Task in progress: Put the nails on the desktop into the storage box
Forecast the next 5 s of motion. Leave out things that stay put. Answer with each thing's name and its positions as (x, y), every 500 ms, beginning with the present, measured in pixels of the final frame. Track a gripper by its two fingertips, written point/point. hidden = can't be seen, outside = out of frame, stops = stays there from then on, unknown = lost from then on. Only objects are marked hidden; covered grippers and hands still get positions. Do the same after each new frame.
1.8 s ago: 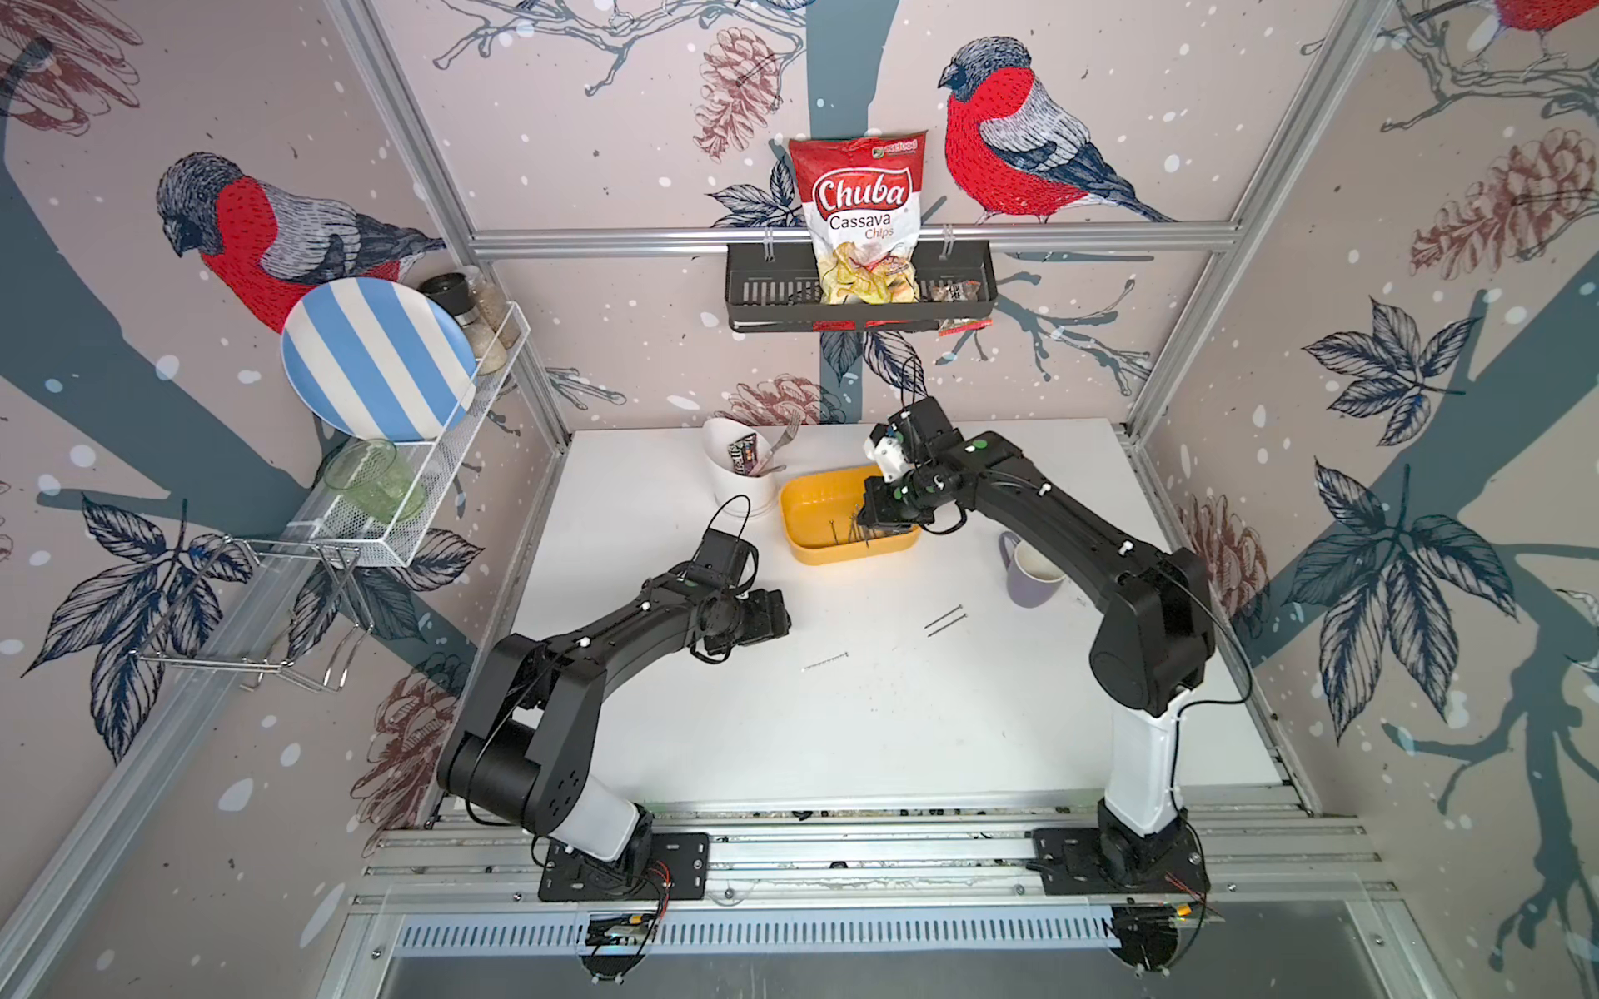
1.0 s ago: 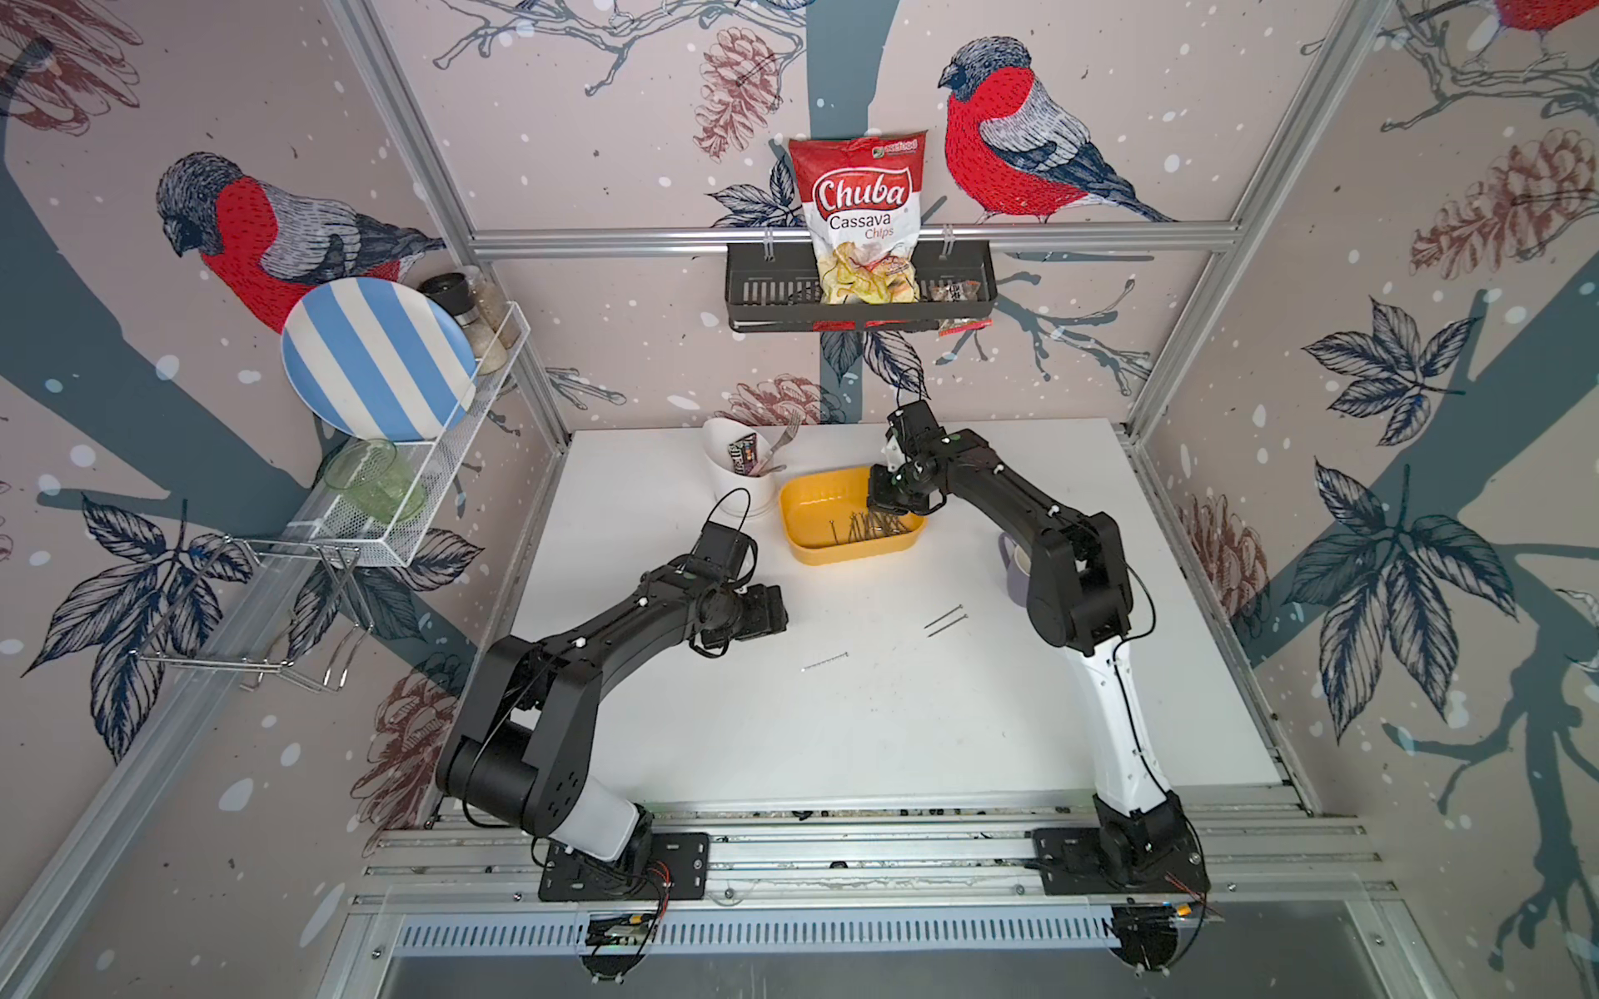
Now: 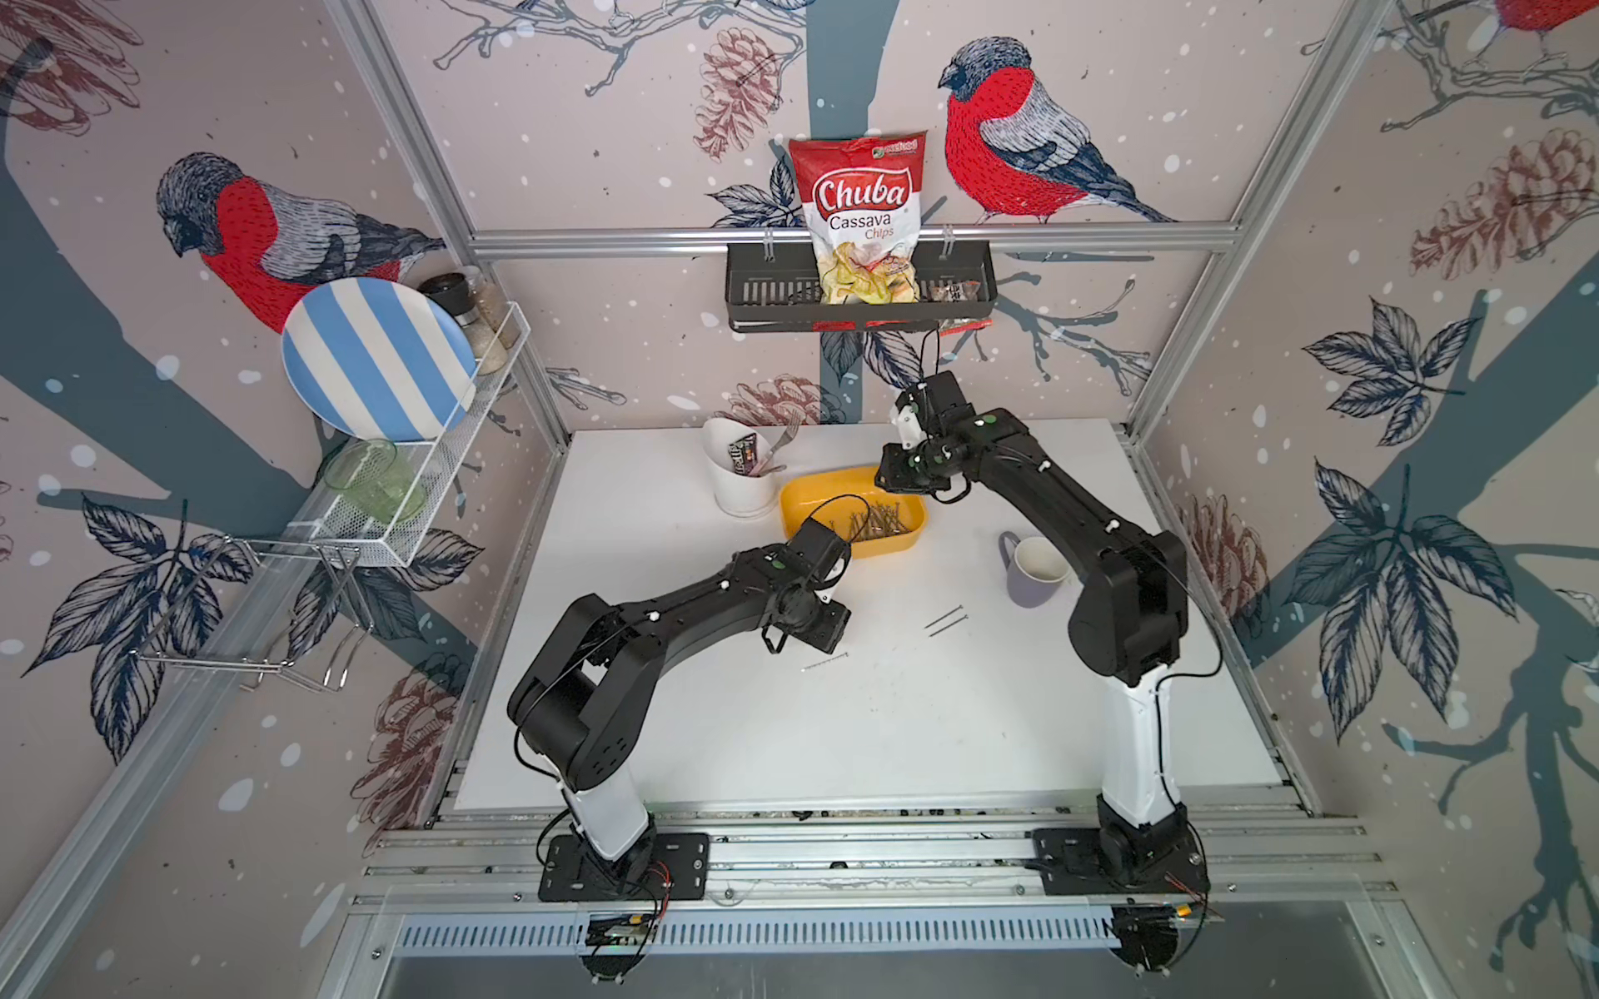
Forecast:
thin metal nail: (827, 659) hidden hidden (822, 664) (814, 618) (816, 579) (825, 557) (834, 534) (840, 528) (844, 529) hidden
robot's left gripper: (809, 620)/(840, 636) (824, 641)/(845, 659) (825, 656)/(838, 670) (834, 661)/(835, 662) (814, 598)/(815, 598) (827, 517)/(828, 517) (855, 486)/(856, 485) (861, 510)/(861, 510) (856, 529)/(857, 529) (864, 504)/(884, 501) (908, 563)/(928, 575)
robot's right gripper: (877, 481)/(894, 482) (921, 495)/(940, 498) (922, 500)/(941, 502) (918, 492)/(938, 495) (912, 491)/(943, 497) (906, 507)/(939, 511) (904, 506)/(937, 509) (907, 506)/(940, 508) (913, 517)/(947, 519) (924, 534)/(958, 538) (1004, 533)/(1034, 552)

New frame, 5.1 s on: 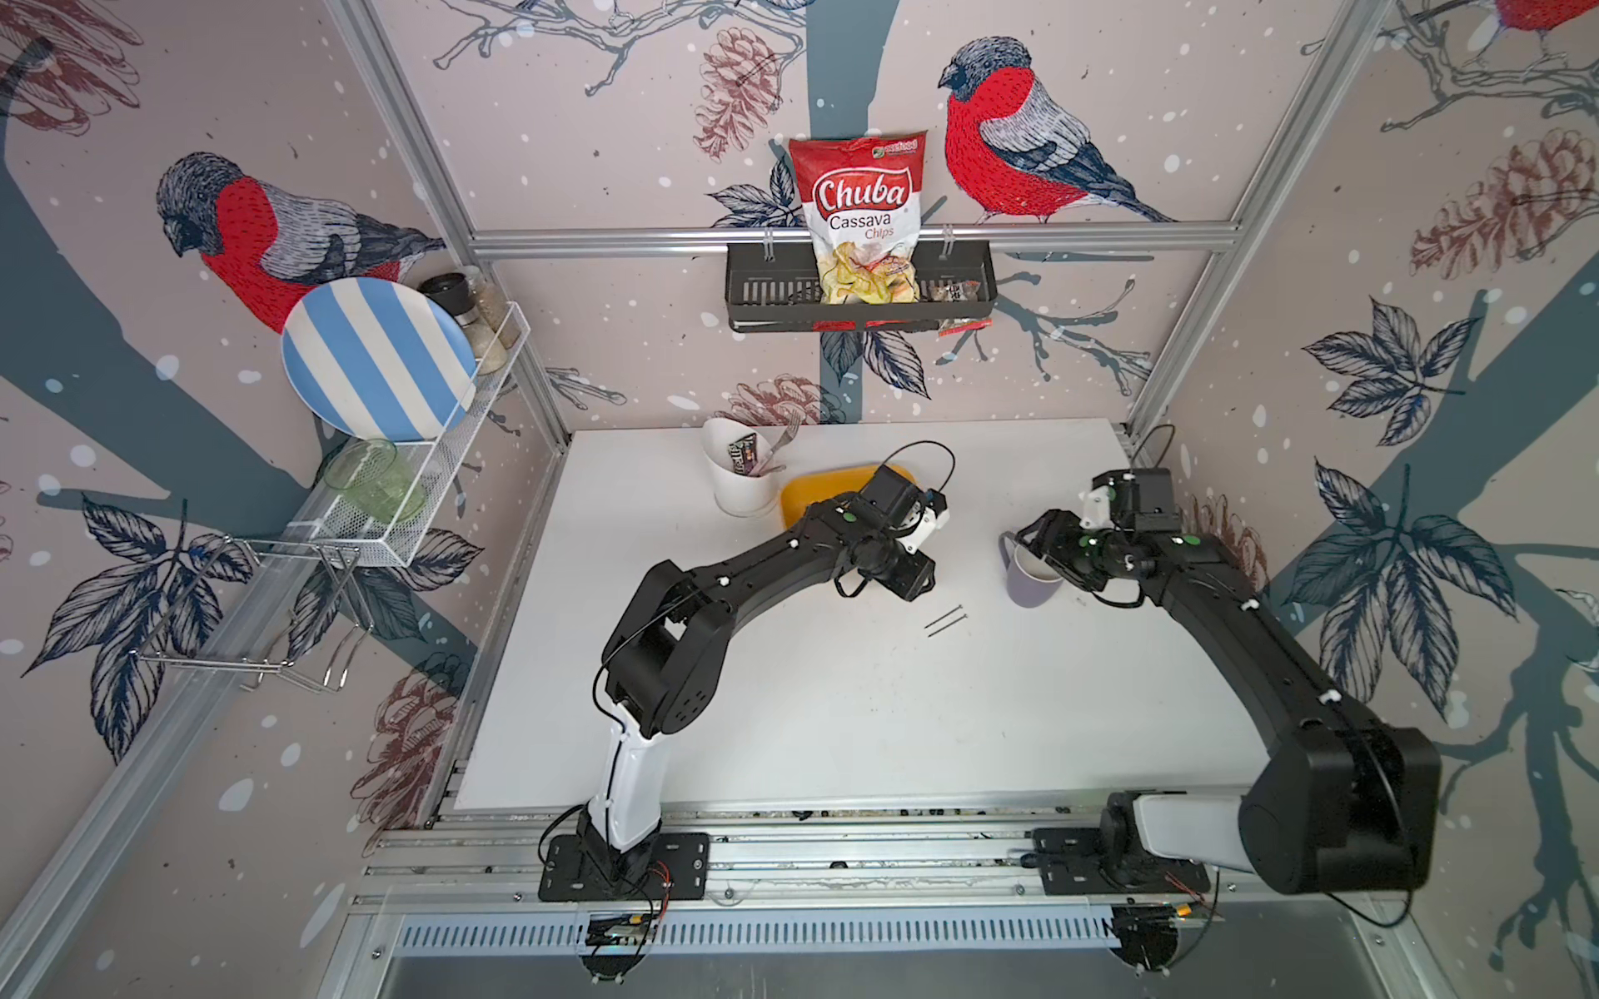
thin metal nail: (944, 617) hidden hidden hidden hidden hidden (864, 583) (851, 528) stops
robot's left gripper: (914, 574)/(934, 587) (934, 606)/(951, 623) (929, 610)/(946, 627) (929, 609)/(944, 624) (954, 621)/(954, 621) (926, 611)/(926, 611) (870, 579)/(871, 579) (844, 495)/(845, 495) (854, 499)/(854, 499) (854, 519)/(854, 519) (847, 523)/(858, 518)
robot's right gripper: (1019, 537)/(1047, 559) (1019, 579)/(1045, 600) (1010, 579)/(1036, 599) (1002, 580)/(1028, 599) (1009, 564)/(1036, 583) (999, 560)/(1026, 579) (953, 561)/(985, 574) (938, 587)/(979, 605) (950, 572)/(1001, 603) (950, 568)/(999, 602) (946, 596)/(998, 629)

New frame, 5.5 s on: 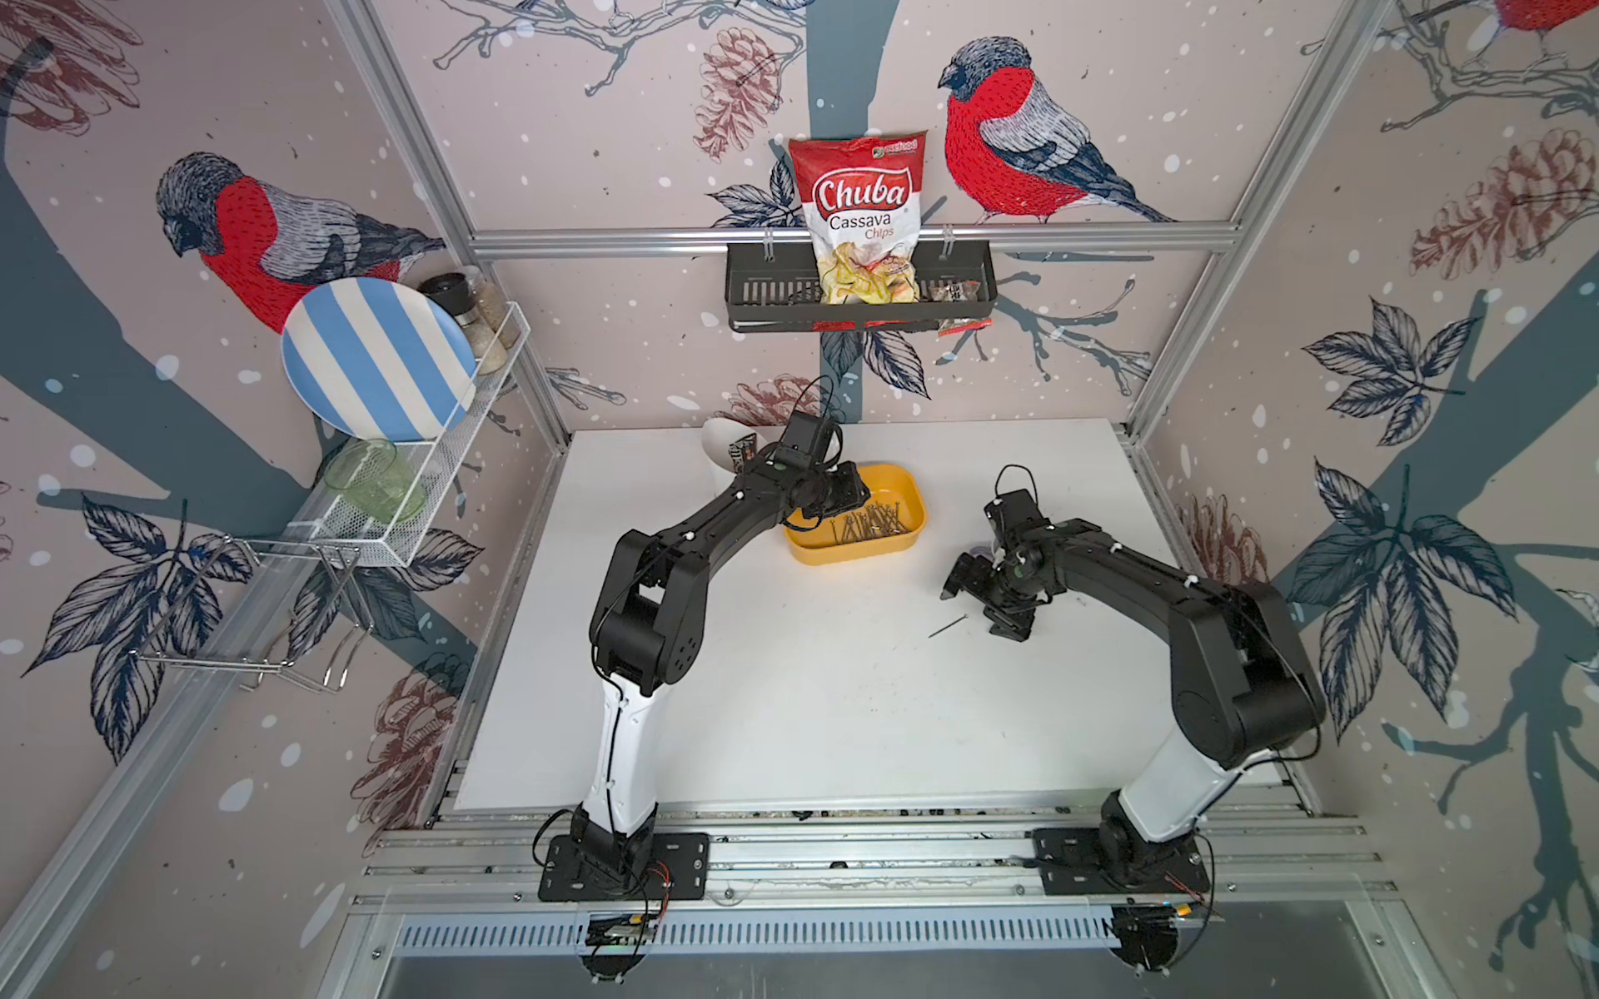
thin metal nail: (947, 624) (947, 624) (947, 624) (947, 624) (947, 624) (942, 621) (921, 613) (903, 600) (901, 566) (886, 528) (885, 526)
robot's left gripper: (853, 499)/(869, 494) (850, 514)/(868, 509) (849, 508)/(874, 503) (810, 526)/(844, 523) (799, 534)/(835, 530) (787, 538)/(824, 534) (773, 546)/(811, 541) stops
robot's right gripper: (944, 596)/(991, 629) (964, 583)/(1012, 620) (944, 594)/(994, 625) (933, 603)/(975, 628) (928, 603)/(972, 626) (926, 614)/(959, 631) (914, 616)/(916, 617) (909, 609)/(911, 608) (899, 554)/(901, 554) (882, 509)/(883, 509) (889, 514)/(890, 514)

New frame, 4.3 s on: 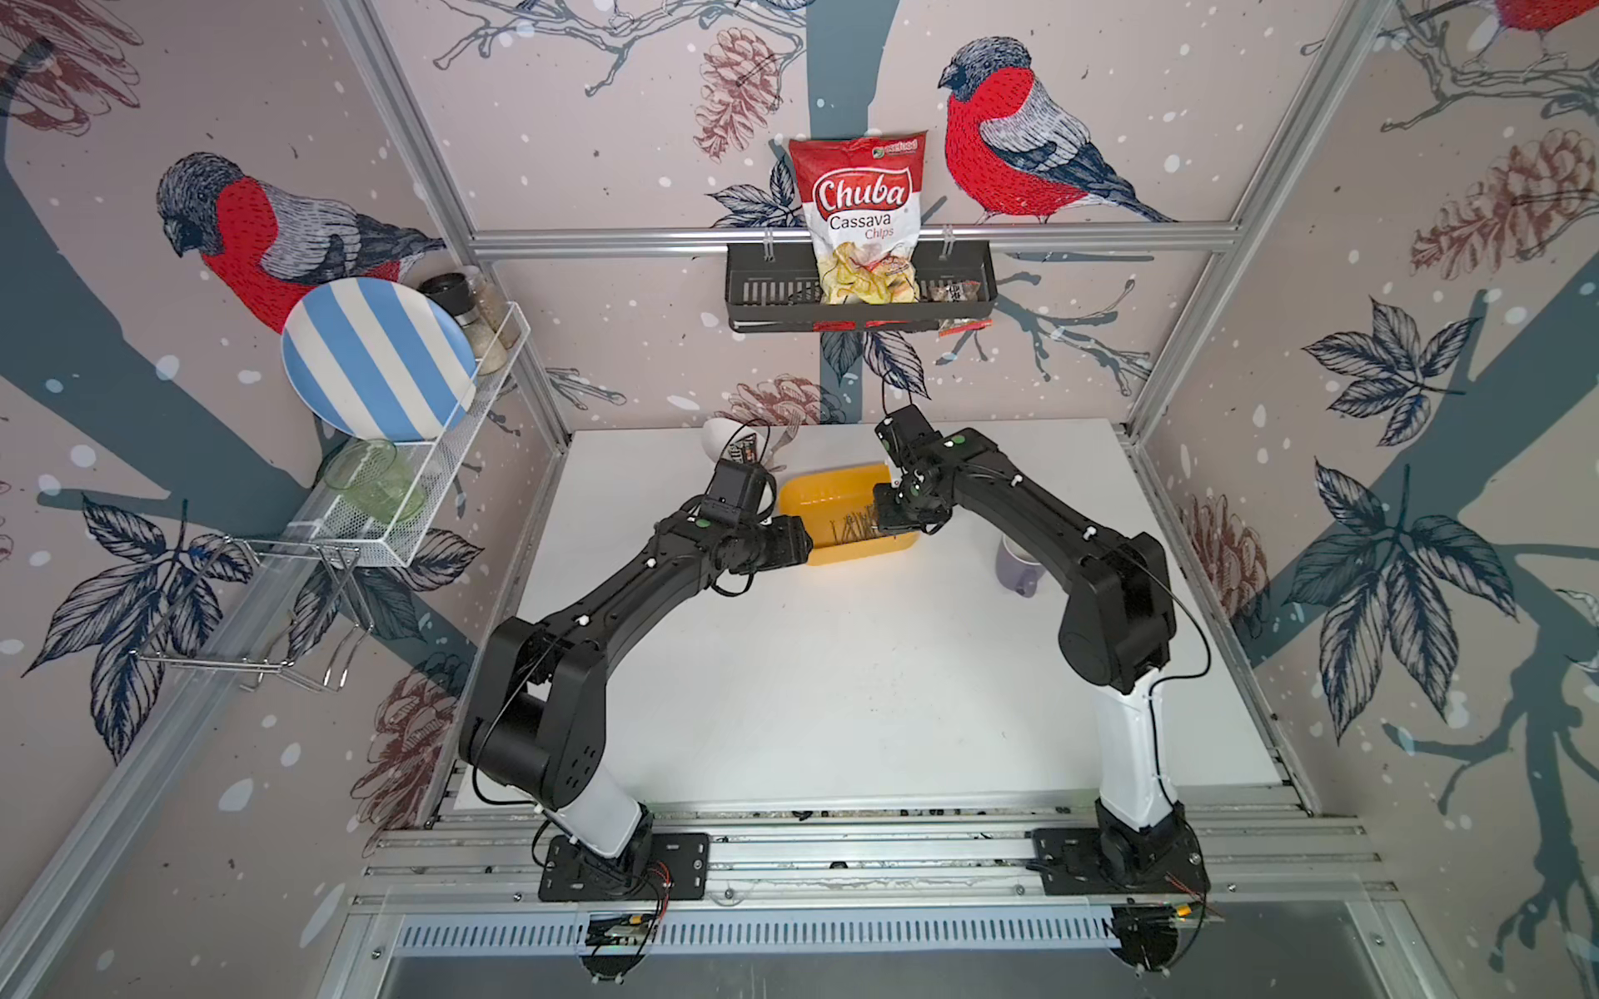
robot's left gripper: (775, 551)/(810, 543) (769, 550)/(804, 542) (766, 553)/(801, 545) (767, 546)/(803, 538) (768, 530)/(804, 521) (751, 519)/(795, 510) (701, 499)/(758, 489) (653, 536)/(715, 523) (614, 567)/(676, 548) (597, 580)/(659, 562) (609, 573)/(668, 563)
robot's right gripper: (890, 522)/(892, 522) (887, 507)/(888, 507) (888, 523)/(889, 523) (878, 524)/(898, 523) (866, 496)/(892, 496) (867, 439)/(897, 439) (928, 396)/(983, 404) (1051, 446)/(1113, 457) (1117, 530)/(1179, 558) (1100, 549)/(1157, 575) (1068, 539)/(1125, 556)

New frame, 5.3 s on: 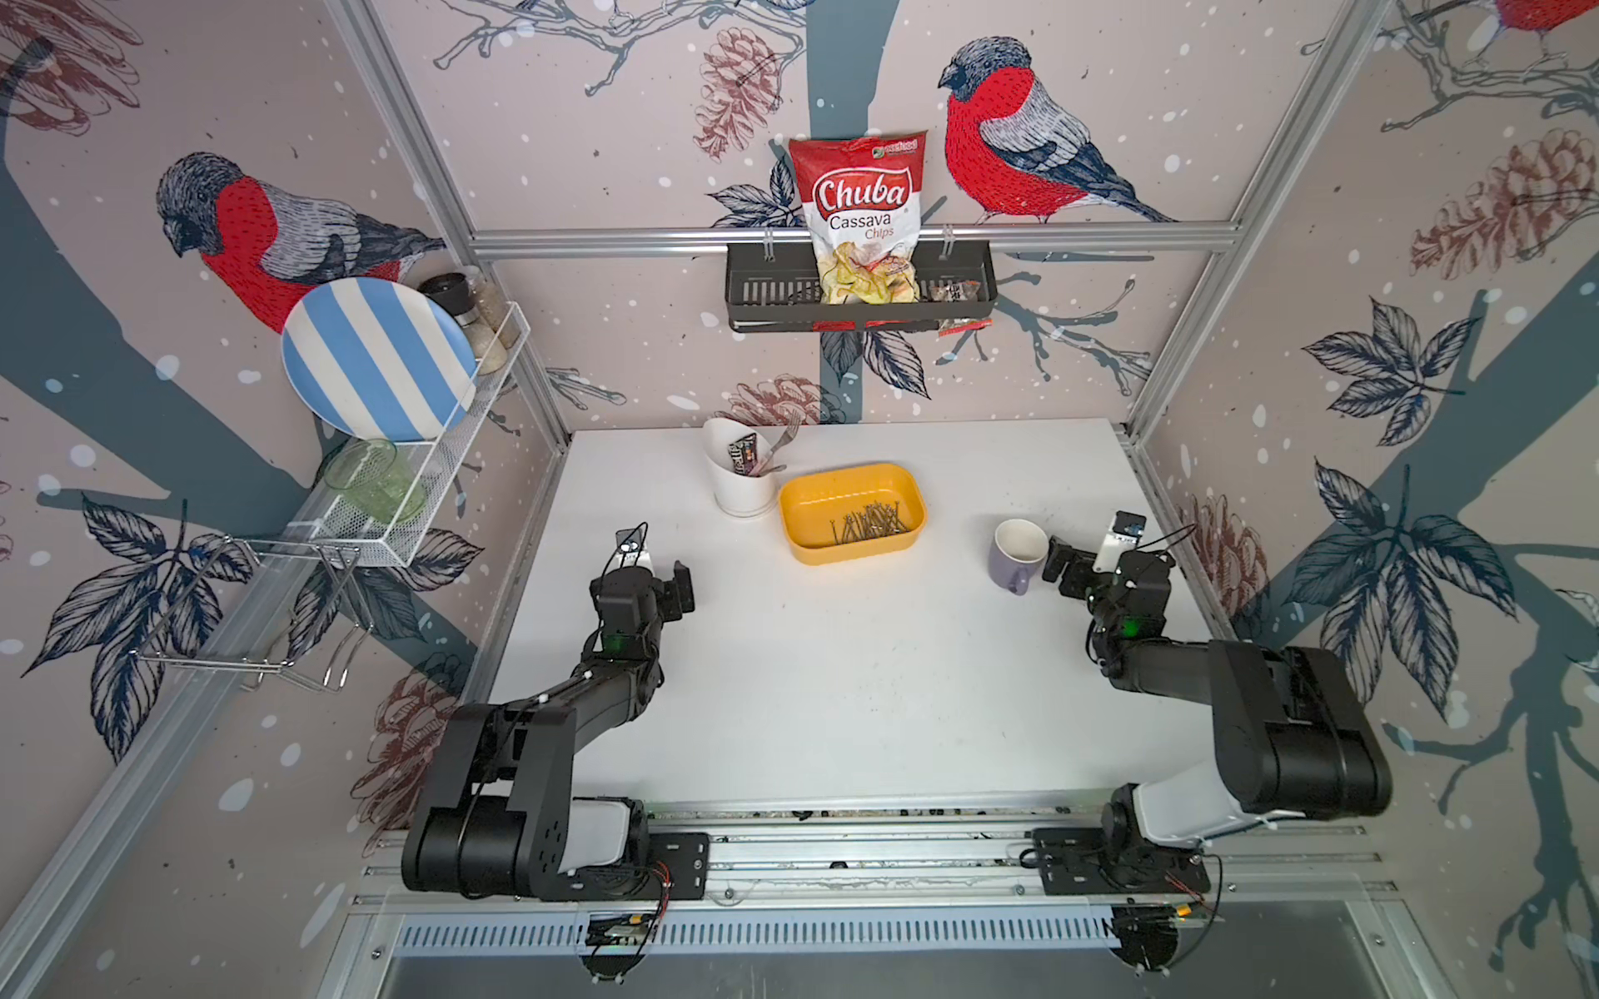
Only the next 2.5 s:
robot's right gripper: (1055, 541)/(1113, 553) (1056, 543)/(1114, 555) (1054, 543)/(1111, 554) (1041, 570)/(1099, 574) (1055, 554)/(1116, 563) (1055, 553)/(1117, 563)

